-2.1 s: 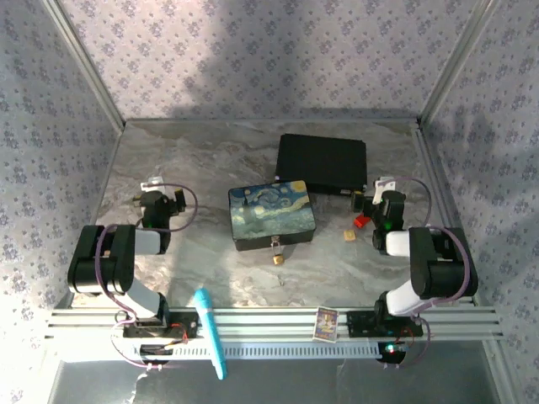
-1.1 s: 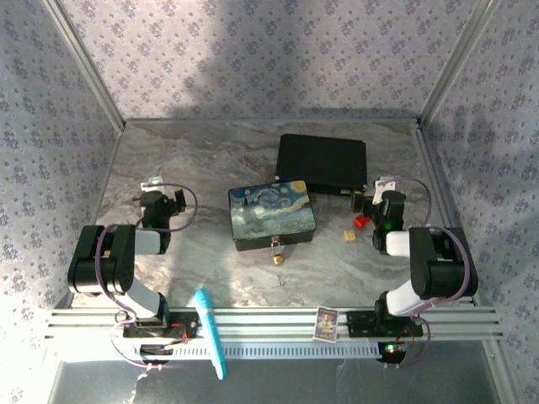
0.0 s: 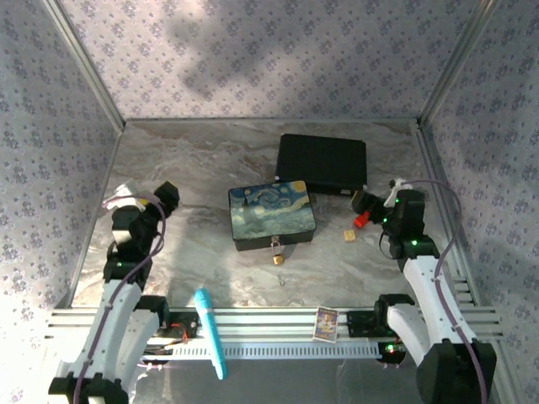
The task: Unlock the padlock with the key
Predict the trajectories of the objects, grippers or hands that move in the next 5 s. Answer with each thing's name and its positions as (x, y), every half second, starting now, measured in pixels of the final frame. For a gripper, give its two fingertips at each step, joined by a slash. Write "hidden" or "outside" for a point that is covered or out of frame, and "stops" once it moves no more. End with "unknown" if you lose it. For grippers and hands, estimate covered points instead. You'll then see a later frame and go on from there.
small silver key: (280, 280) (280, 280) hidden hidden hidden (282, 278) (280, 268) hidden hidden (264, 262) (264, 260)
robot's left gripper: (147, 200)/(169, 184) (217, 249)/(239, 241) (233, 261)/(255, 255) (235, 263)/(257, 257) (238, 261)/(260, 254) (257, 269)/(270, 260) (262, 274)/(273, 254) (270, 272)/(274, 248) (266, 260)/(266, 252) (262, 258)/(262, 254) (261, 258)/(261, 258)
robot's right gripper: (359, 195)/(382, 203) (300, 257)/(318, 256) (277, 277)/(291, 276) (278, 281)/(288, 280) (284, 279)/(285, 279) (287, 277)/(287, 277) (281, 268)/(281, 268) (267, 261)/(267, 261) (262, 261)/(263, 261) (264, 261)/(265, 261) (268, 260)/(268, 260)

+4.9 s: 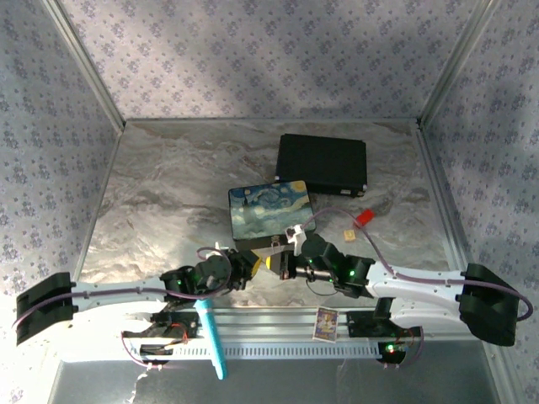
small silver key: (264, 261) (264, 258) (275, 246) (277, 243) (277, 242) (280, 243) (290, 247) (303, 254) (303, 254) (300, 254) (298, 254)
brass padlock: (278, 256) hidden (278, 256) (278, 256) (278, 256) (278, 256) (278, 256) (278, 256) hidden hidden (288, 247)
robot's left gripper: (260, 259)/(261, 257) (262, 251)/(262, 251) (272, 239)/(272, 239) (277, 235)/(277, 235) (277, 233)/(277, 233) (277, 235)/(278, 235) (255, 236)/(273, 229) (259, 252)/(277, 249) (273, 254)/(288, 252) (283, 252)/(284, 251) (285, 250)/(286, 250)
robot's right gripper: (268, 260)/(268, 260) (268, 256)/(284, 256) (281, 244)/(286, 243) (280, 244)/(281, 243) (280, 243)/(280, 242) (286, 241)/(286, 241) (295, 249)/(295, 249) (308, 255)/(308, 255) (309, 256)/(309, 256) (307, 258)/(307, 258) (300, 258)/(300, 259)

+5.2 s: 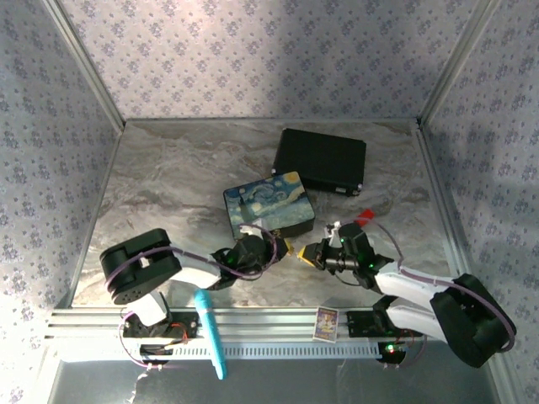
small silver key: (296, 254) (303, 253) (293, 257) (284, 257) (276, 254) (273, 253) (270, 252) stops
brass padlock: (288, 247) (284, 246) (272, 247) (265, 247) (263, 247) (262, 246) stops
Starry Night tin box: (269, 209) (264, 207) (256, 210) (252, 212) (250, 212) (248, 211) (247, 210) stops
robot's left gripper: (286, 245)/(287, 245) (285, 242)/(286, 241) (267, 246)/(268, 245) (262, 243)/(263, 242) (261, 244)/(262, 244) (260, 243)/(261, 242) (258, 243)/(259, 242) (258, 242)/(258, 242) (258, 241)/(259, 241) (257, 244)/(258, 243) (255, 247)/(256, 246)
robot's right gripper: (300, 254)/(300, 254) (305, 253)/(305, 253) (298, 254)/(298, 254) (282, 256)/(282, 256) (278, 251)/(278, 251) (276, 252)/(276, 252) (272, 249)/(273, 249) (275, 253)/(275, 253) (272, 250)/(272, 250) stops

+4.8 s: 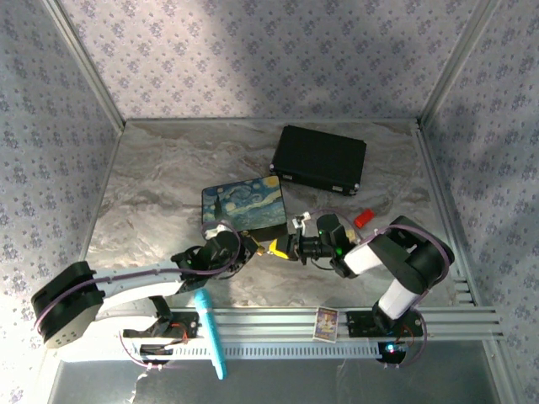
small silver key: (267, 252) (265, 252) (264, 248) (264, 246) (265, 245) (263, 242) (275, 252) (291, 266) hidden hidden hidden
brass padlock: (259, 247) (256, 247) (254, 244) (253, 242) (253, 241) (254, 237) (257, 243) (260, 251) (258, 253) (252, 251) (251, 251)
robot's left gripper: (256, 245)/(257, 245) (253, 245)/(254, 244) (252, 242)/(252, 241) (251, 240)/(251, 239) (252, 239)/(252, 238) (253, 235)/(253, 234) (256, 238)/(256, 237) (257, 250)/(258, 249) (250, 263)/(258, 255) (237, 261)/(245, 252) (239, 260)/(248, 254)
robot's right gripper: (270, 247)/(270, 247) (269, 249)/(269, 249) (268, 245)/(268, 245) (267, 243)/(267, 243) (269, 241)/(269, 242) (265, 241)/(265, 241) (278, 245)/(278, 245) (290, 261)/(290, 261) (299, 276)/(299, 276) (295, 278)/(299, 276) (295, 279)/(295, 279)

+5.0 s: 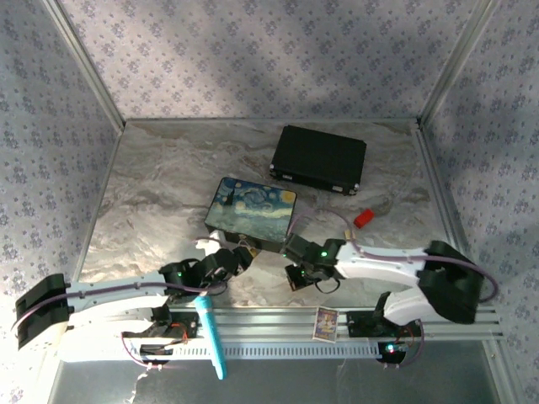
small silver key: hidden (288, 266) (280, 261) (280, 258) (281, 256) (281, 253) (272, 242) (264, 233) (261, 230) (258, 227) (260, 225)
robot's left gripper: (240, 259)/(249, 253) (280, 245)/(286, 245) (284, 244)/(286, 244) (284, 241)/(284, 241) (282, 240)/(284, 240) (284, 240)/(284, 240) (267, 230)/(267, 230) (262, 222)/(262, 222) (256, 223)/(256, 223) (255, 217)/(255, 217) (253, 215)/(253, 215)
robot's right gripper: (295, 279)/(295, 279) (277, 266)/(277, 266) (281, 259)/(281, 259) (280, 256)/(280, 256) (280, 252)/(280, 252) (280, 250)/(281, 249) (292, 227)/(308, 235) (296, 226)/(326, 234) (270, 222)/(279, 230) (258, 223)/(260, 227) (259, 225)/(260, 227)

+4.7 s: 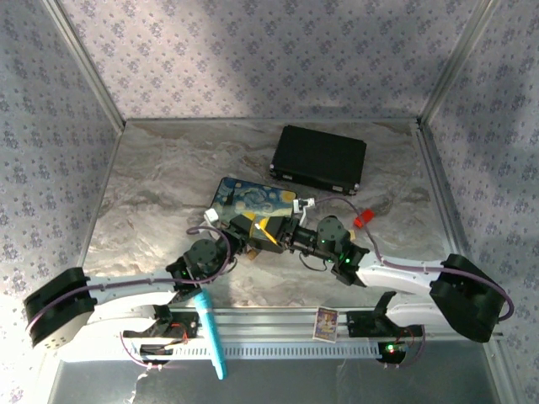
small silver key: (257, 225) (262, 226) (268, 226) (273, 227) (279, 238) (284, 242) (289, 243) (293, 245) stops
robot's left gripper: (253, 215)/(253, 215) (254, 216)/(254, 216) (257, 214)/(257, 213) (244, 222)/(255, 205) (228, 260)/(245, 251) (246, 255)/(261, 248) (257, 253)/(267, 249) (248, 258)/(258, 253) (244, 252)/(258, 244) (250, 250)/(257, 246) (251, 252)/(258, 249)
robot's right gripper: (260, 223)/(261, 226) (259, 226)/(260, 227) (262, 225)/(263, 225) (275, 228)/(275, 228) (284, 238)/(284, 238) (287, 245)/(287, 246) (295, 246)/(295, 246) stops

